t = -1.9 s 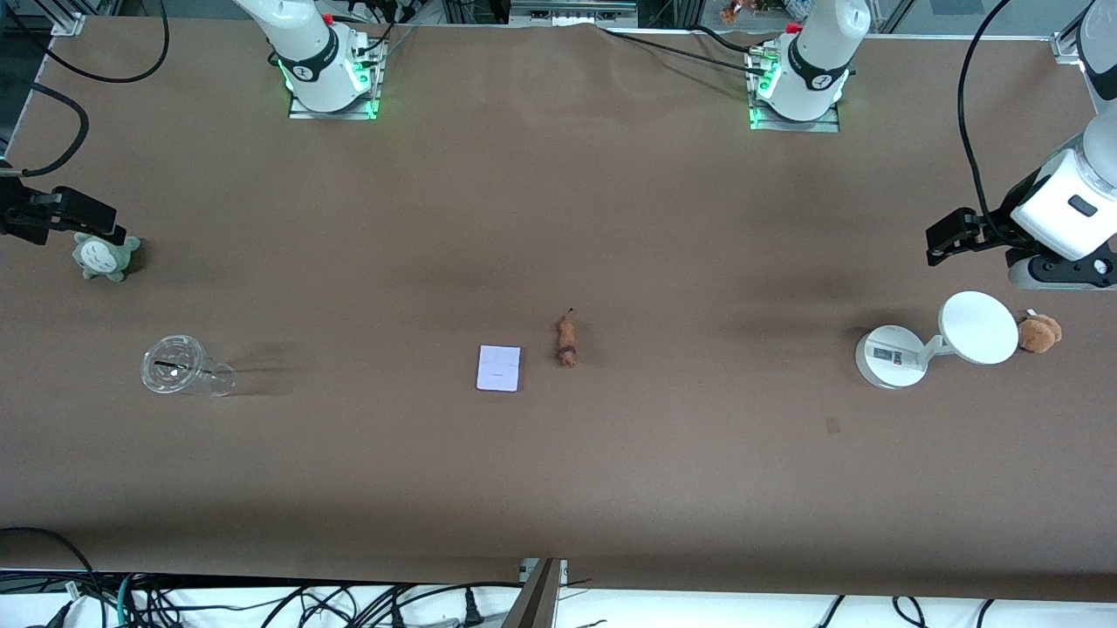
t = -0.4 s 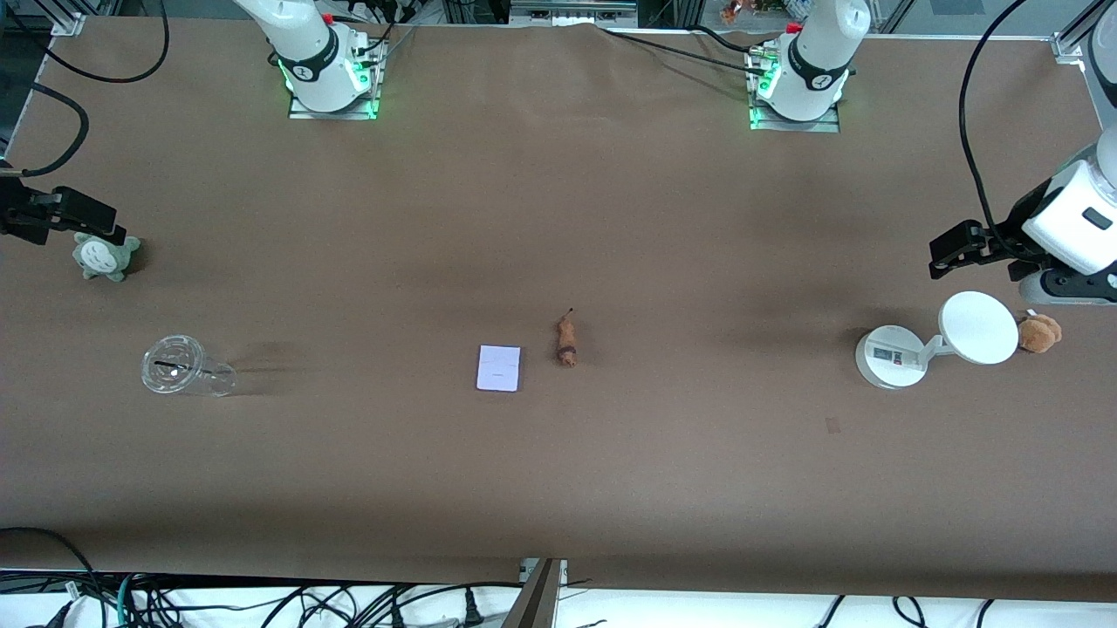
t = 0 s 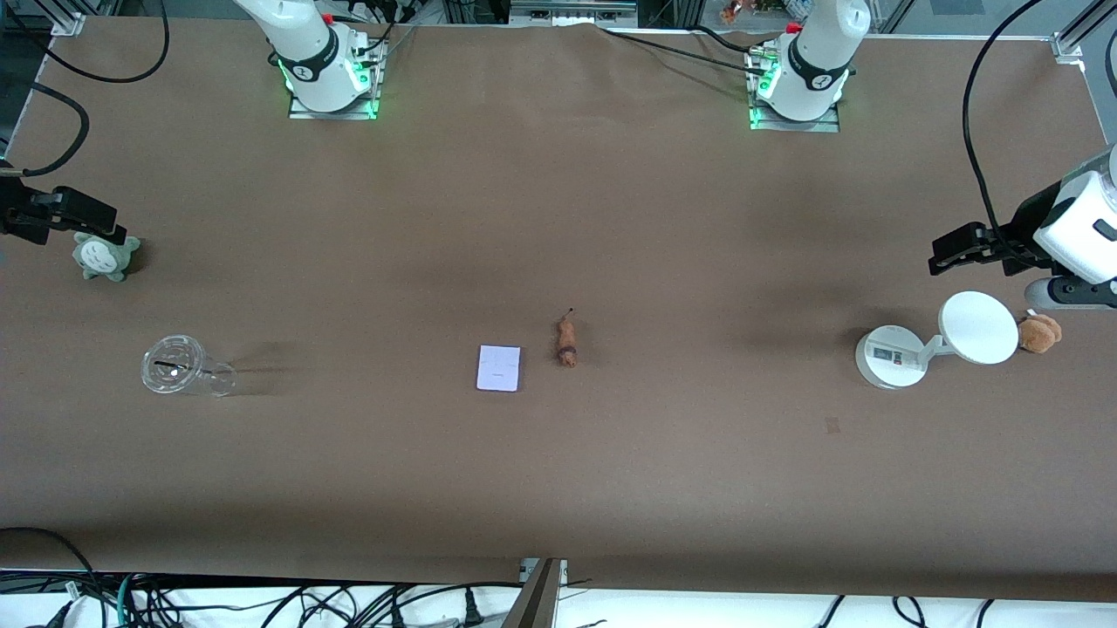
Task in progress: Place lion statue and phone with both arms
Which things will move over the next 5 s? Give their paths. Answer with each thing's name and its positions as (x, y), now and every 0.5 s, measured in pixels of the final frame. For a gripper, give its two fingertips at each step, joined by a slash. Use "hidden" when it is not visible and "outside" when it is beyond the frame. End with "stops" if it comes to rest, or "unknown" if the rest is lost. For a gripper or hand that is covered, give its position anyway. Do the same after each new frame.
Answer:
robot's left gripper: (934, 267)/(1003, 268) (932, 265)/(1001, 265) (932, 265)/(1002, 265) (930, 265)/(999, 265) (921, 264)/(990, 266) (931, 262)/(1001, 262) (845, 275)/(908, 275) (702, 332)/(758, 322) (626, 362)/(675, 352) (564, 355)/(610, 341) (549, 364)/(593, 351)
robot's right gripper: (49, 238)/(120, 238) (50, 236)/(121, 236) (51, 235)/(122, 235) (43, 228)/(113, 230) (37, 227)/(107, 230) (48, 231)/(118, 233) (55, 232)/(124, 233) (90, 246)/(156, 245) (132, 273)/(194, 271) (201, 330)/(258, 331) (234, 343)/(289, 345)

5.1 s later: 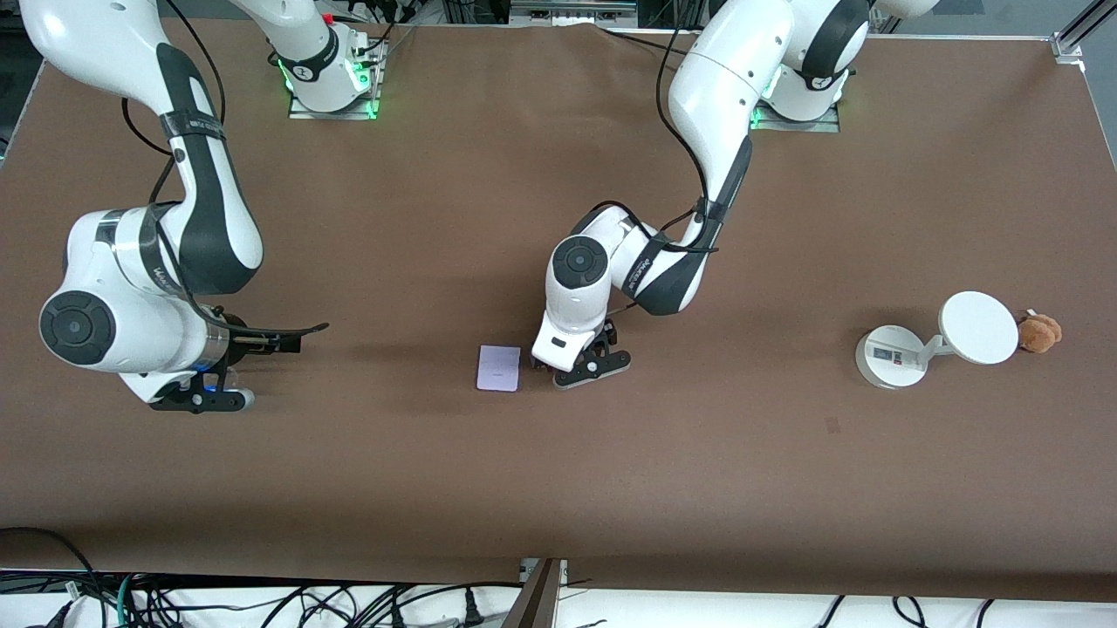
lavender folded phone: (499, 368) (499, 368) (499, 368) (499, 368) (499, 368) (499, 368) (499, 368) (499, 368) (464, 377) (372, 401) (319, 399)
robot's left gripper: (549, 365)/(593, 352) (559, 363)/(581, 356) (582, 381)/(600, 377) (694, 425)/(715, 423) (775, 400)/(795, 401) (810, 386)/(829, 388) (803, 390)/(821, 391) (792, 388)/(829, 391) (812, 361)/(865, 366) (894, 285)/(957, 290) (980, 239)/(1054, 241)
robot's right gripper: (238, 344)/(292, 345) (265, 343)/(319, 346) (316, 348)/(368, 354) (394, 347)/(443, 356) (458, 347)/(504, 355) (473, 357)/(517, 364) (477, 357)/(521, 364) (478, 359)/(521, 365) (472, 367)/(511, 373) (355, 394)/(397, 397) (293, 388)/(334, 389)

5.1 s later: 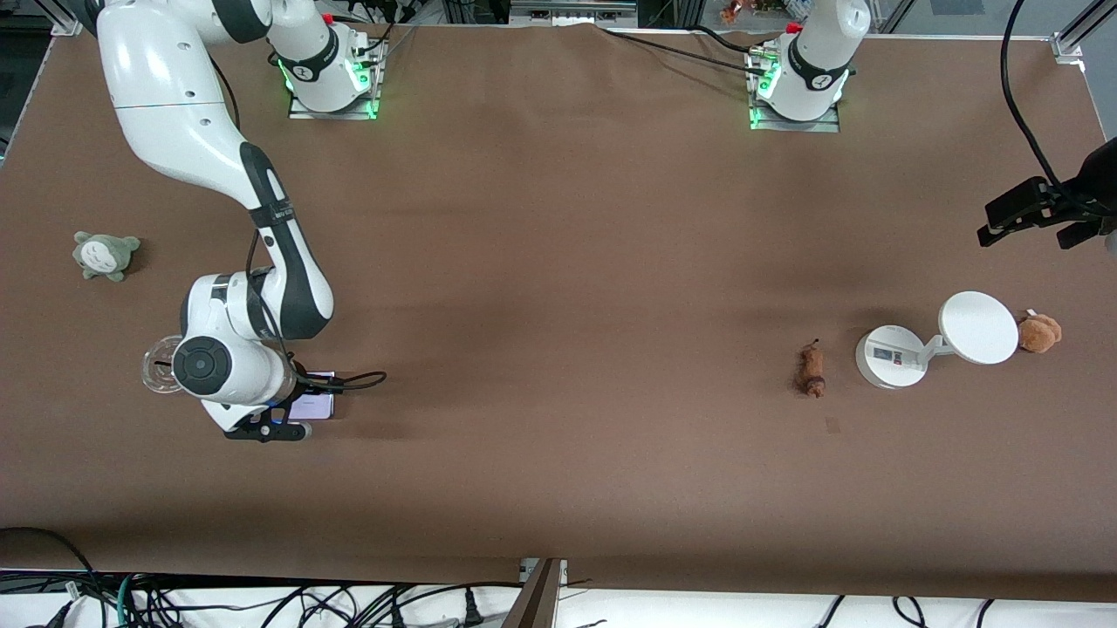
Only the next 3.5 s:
lavender folded phone: (312, 398) (289, 396) stops
robot's left gripper: (983, 239)/(1057, 241) (970, 237)/(1043, 239) stops
robot's right gripper: (291, 387)/(332, 389) (271, 389)/(312, 388) (267, 386)/(307, 385) (269, 383)/(309, 382) (244, 394)/(294, 393) (152, 362)/(211, 358) (100, 269)/(168, 262) (56, 207)/(130, 201)

